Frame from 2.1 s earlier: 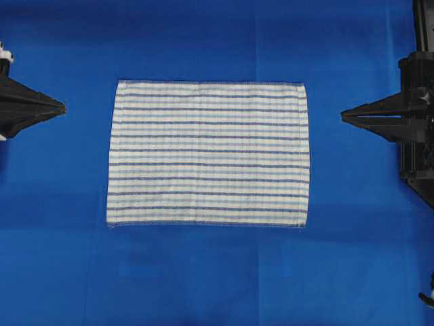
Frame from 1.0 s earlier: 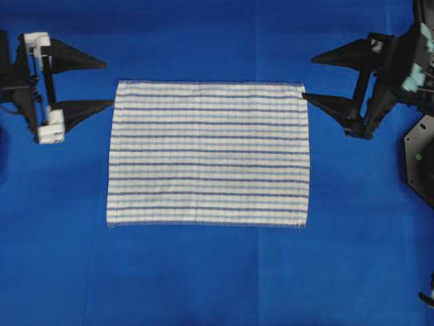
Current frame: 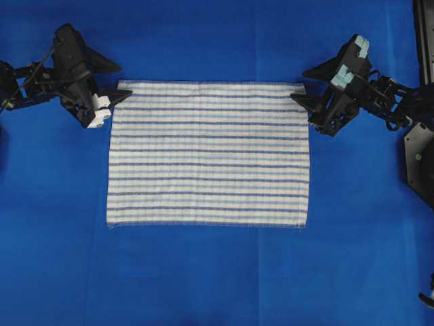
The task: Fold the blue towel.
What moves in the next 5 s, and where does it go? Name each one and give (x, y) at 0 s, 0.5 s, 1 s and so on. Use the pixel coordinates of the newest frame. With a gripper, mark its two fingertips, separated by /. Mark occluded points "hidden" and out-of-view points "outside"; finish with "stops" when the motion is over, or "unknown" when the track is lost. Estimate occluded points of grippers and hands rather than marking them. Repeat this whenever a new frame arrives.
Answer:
blue-striped white towel: (209, 154) (208, 152) (209, 149) (209, 149) (209, 151) (208, 171) (208, 180) (207, 185) stops
robot's left gripper: (119, 69)/(130, 94) (125, 81)/(127, 85) (126, 81)/(127, 85) (126, 79)/(128, 84) (123, 100)/(124, 105) (117, 141)/(117, 147) (117, 176)/(116, 181) (128, 182)/(128, 188) (120, 167)/(116, 209) (119, 129)/(121, 169) (119, 126)/(125, 161)
robot's right gripper: (295, 95)/(306, 78) (298, 92)/(299, 90) (298, 84)/(299, 82) (302, 82)/(303, 81) (304, 98)/(305, 97) (308, 140)/(309, 138) (303, 178)/(303, 176) (295, 191)/(295, 188) (294, 210)/(298, 172) (291, 171)/(301, 137) (292, 165)/(305, 136)

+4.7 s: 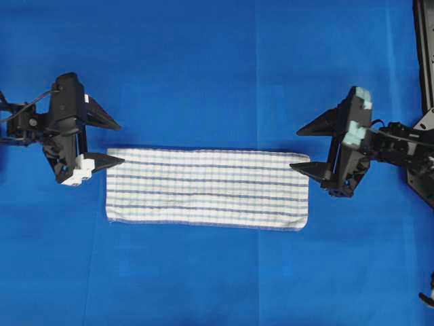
blue-striped white towel: (207, 187) (207, 185) (207, 182) (208, 175) (211, 156) (217, 140) (226, 121) (241, 107) (245, 106) (239, 113) (228, 120)
robot's left gripper: (118, 125)/(122, 163) (122, 131)/(126, 156) (125, 144)/(126, 147) (124, 142)/(124, 146) (123, 143)/(123, 146) (153, 158)/(153, 162) (211, 175)/(211, 179) (257, 186)/(258, 191) (276, 189)/(276, 193) (268, 194)/(268, 198) (235, 197)/(236, 200)
robot's right gripper: (291, 167)/(302, 135) (292, 162)/(303, 139) (296, 155)/(296, 154) (296, 148)/(297, 147) (305, 138)/(305, 137) (294, 99)/(294, 98) (270, 49)/(271, 48) (251, 19)/(252, 18) (251, 12)/(252, 11) (230, 22)/(231, 22) (213, 27)/(214, 26)

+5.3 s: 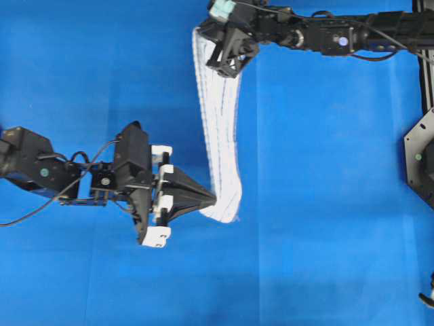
blue-striped white towel: (220, 125) (210, 130) (205, 131) (200, 131) (195, 132) (195, 132) (195, 132) (196, 131) (197, 127) stops
robot's left gripper: (213, 199)/(213, 202) (194, 204)/(195, 208) (177, 187)/(181, 226) (140, 152)/(141, 191) (145, 56)/(159, 99) (153, 33)/(171, 73) (160, 13)/(182, 46) (159, 20)/(180, 49) (175, 39)/(177, 43) (179, 29)/(181, 33) (175, 28)/(177, 32)
robot's right gripper: (199, 29)/(200, 28) (186, 39)/(189, 35) (178, 53)/(197, 19) (200, 47)/(221, 9) (223, 51)/(244, 14) (223, 50)/(244, 13) (219, 56)/(240, 23) (217, 58)/(235, 30) (224, 46)/(225, 45) (222, 40)/(223, 38) (221, 45)/(222, 43)

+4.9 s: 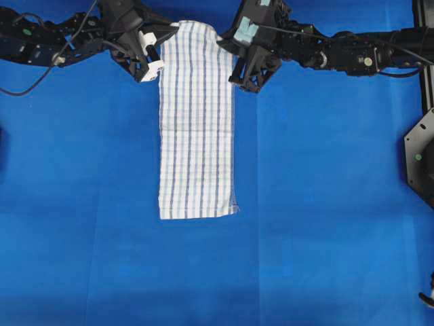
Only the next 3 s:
blue-striped white towel: (197, 122) (197, 133) (197, 155) (198, 167) (197, 171) (196, 173) (195, 174)
robot's left gripper: (175, 26)/(178, 30) (176, 58)/(177, 62) (175, 127)/(175, 132) (171, 174)/(171, 179) (174, 187)/(174, 191) (173, 190)/(172, 196) (165, 173)/(159, 221)
robot's right gripper: (221, 42)/(222, 40) (221, 71)/(222, 69) (225, 129)/(225, 127) (226, 168)/(227, 166) (226, 181)/(227, 179) (224, 199)/(229, 182) (228, 206)/(239, 166)

